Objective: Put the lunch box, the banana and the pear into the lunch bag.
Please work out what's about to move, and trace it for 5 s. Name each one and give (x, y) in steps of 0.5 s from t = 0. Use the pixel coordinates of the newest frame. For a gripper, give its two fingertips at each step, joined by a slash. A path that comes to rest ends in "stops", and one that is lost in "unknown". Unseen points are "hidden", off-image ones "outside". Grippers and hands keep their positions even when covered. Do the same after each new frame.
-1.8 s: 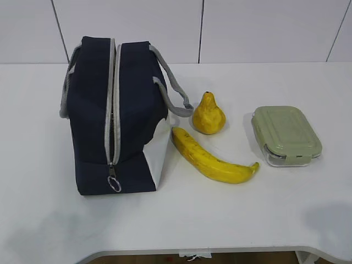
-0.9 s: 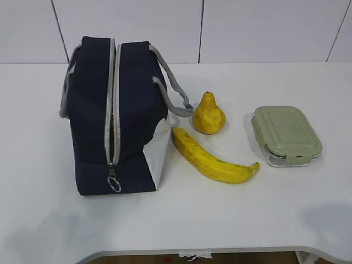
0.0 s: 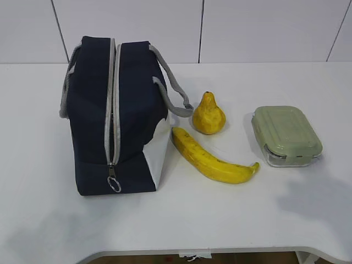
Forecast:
robot's right gripper: outside outside outside outside (341, 117)/(350, 130) (336, 111)/(346, 128) (320, 115)/(330, 133) (304, 121)/(315, 138) (295, 127)/(306, 143) (296, 126)/(304, 139) (297, 127)/(304, 138)

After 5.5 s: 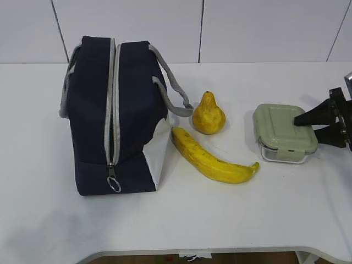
green-lidded lunch box: (285, 133) (295, 117) (296, 83) (248, 58) (211, 44) (175, 30) (143, 35) (129, 53) (153, 80) (136, 101) (127, 114)
robot's left gripper: outside outside outside outside (15, 71)/(33, 62) (67, 69)/(81, 58) (79, 85)/(87, 80) (82, 89)/(83, 88) (80, 86)/(80, 85) (84, 80)/(85, 80) (81, 93)/(81, 93)
robot's right gripper: (298, 124)/(305, 138) (307, 109)/(315, 123) (310, 69)/(318, 85) (261, 46)/(269, 63) (221, 15)/(230, 35) (185, 7)/(196, 28) (159, 17)/(171, 38) (138, 37)/(150, 56) (165, 63)/(179, 74) (131, 84)/(147, 93) (128, 98)/(142, 108)

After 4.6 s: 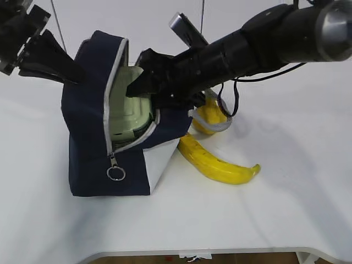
navy lunch bag: (119, 117) (118, 121) (117, 125) (116, 126) (115, 125) stops
green-lidded lunch box: (132, 107) (125, 116) (121, 124) (119, 129) (116, 132) (114, 133) stops
robot's left gripper: (83, 82)/(84, 81) (82, 94)/(83, 94) (82, 94)/(83, 94) (81, 95)/(82, 95) (79, 97)/(80, 97) (77, 99)/(78, 99) (74, 101)/(75, 101) (74, 102)/(75, 102) (74, 102)/(75, 102) (71, 104)/(72, 104) (71, 105)/(71, 105)
robot's right gripper: (131, 92)/(146, 101) (127, 102)/(140, 112) (127, 119)/(139, 129) (115, 114)/(134, 129) (134, 84)/(159, 92) (153, 63)/(179, 68) (197, 86)/(225, 87) (213, 122)/(240, 117) (197, 132)/(220, 124) (194, 152)/(215, 143) (192, 164)/(213, 154)

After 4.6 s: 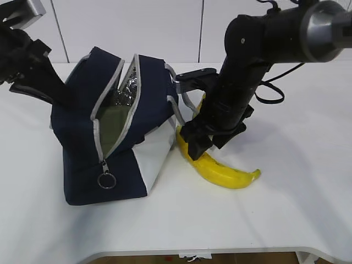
navy lunch bag: (113, 124) (113, 124) (113, 124) (113, 124) (113, 124) (113, 124) (113, 124) (113, 124) (115, 123) (119, 121) (120, 119)
green-lidded lunch box: (112, 133) (112, 133) (112, 133) (112, 133) (112, 133) (112, 133) (112, 133) (112, 133) (114, 133) (118, 132) (120, 131)
yellow banana: (212, 164) (212, 165) (212, 165) (216, 167) (222, 170) (233, 165) (252, 143) (271, 121) (255, 83) (205, 46) (132, 54)
robot's left gripper: (71, 104)/(72, 104) (71, 105)/(71, 105) (71, 105)/(71, 105) (71, 105)/(71, 105) (71, 105)/(71, 105) (71, 105)/(71, 105) (70, 105)/(71, 105) (70, 105)/(71, 105) (72, 104)/(73, 104) (90, 87)/(91, 86) (92, 85)/(92, 84)
robot's right gripper: (193, 154)/(214, 145) (192, 164)/(213, 154) (192, 165)/(212, 156) (200, 170)/(211, 165) (206, 181)/(218, 175) (212, 164)/(224, 159) (221, 137)/(234, 132) (244, 124)/(258, 119) (280, 85)/(296, 77) (175, 16)/(192, 24) (112, 21)/(125, 35)

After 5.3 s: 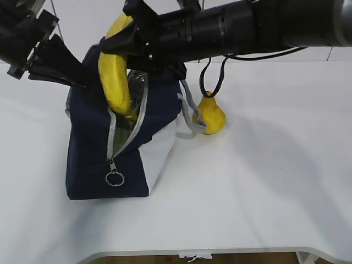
navy lunch bag: (120, 119) (121, 116) (118, 117) (115, 119) (109, 120) stops
green-lidded lunch box: (120, 131) (122, 130) (120, 131) (117, 132) (109, 134) stops
yellow banana: (116, 69) (126, 95) (119, 103) (111, 110) (108, 111) stops
yellow pear: (209, 116) (209, 116) (209, 116) (209, 116) (209, 116) (209, 116) (209, 116) (209, 116) (209, 116) (209, 116) (215, 106)
robot's left gripper: (92, 85)/(92, 84) (92, 73)/(93, 73) (93, 66)/(93, 65) (82, 77)/(83, 77) (64, 90)/(65, 90) stops
robot's right gripper: (107, 49)/(118, 61) (114, 88)/(126, 94) (112, 94)/(129, 102) (136, 90)/(153, 101) (171, 72)/(190, 78) (203, 66)/(224, 66) (198, 79)/(218, 78) (197, 96)/(216, 94) (198, 95)/(217, 93) (199, 101)/(217, 99) (206, 99)/(214, 98)

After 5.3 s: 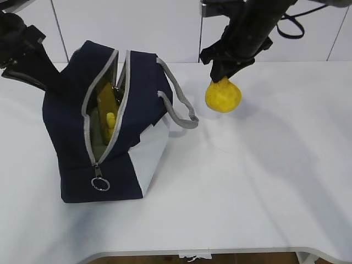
navy lunch bag: (108, 120) (108, 120) (109, 120) (114, 119) (115, 118) (116, 118) (115, 119) (114, 120) (140, 114) (177, 107) (176, 104)
green-lidded lunch box: (107, 134) (107, 134) (108, 134) (112, 133) (114, 132) (116, 132) (115, 133) (114, 133) (141, 128) (179, 122) hidden
yellow banana: (108, 111) (108, 111) (108, 112) (111, 115) (112, 113) (110, 114) (109, 114) (108, 115) (111, 113) hidden (187, 100)
yellow pear: (223, 94) (207, 62) (157, 48) (118, 81) (122, 98) hidden hidden hidden hidden hidden hidden
robot's left gripper: (64, 91)/(65, 91) (64, 91)/(65, 91) (66, 90)/(67, 89) (77, 83)/(77, 82) (80, 80)/(81, 79) (78, 81)/(79, 81) (77, 82)/(78, 82) (75, 84)/(76, 83) (104, 81)/(105, 81) (142, 64)/(143, 63) (154, 70)/(155, 70)
robot's right gripper: (216, 77)/(224, 75) (205, 43)/(214, 43) (153, 18)/(163, 22) (118, 57)/(128, 58) (111, 60)/(135, 63) (135, 49)/(162, 49) (154, 86)/(181, 83) (167, 94)/(172, 93) (182, 80)/(182, 80) (210, 44)/(210, 44) (200, 59)/(203, 58)

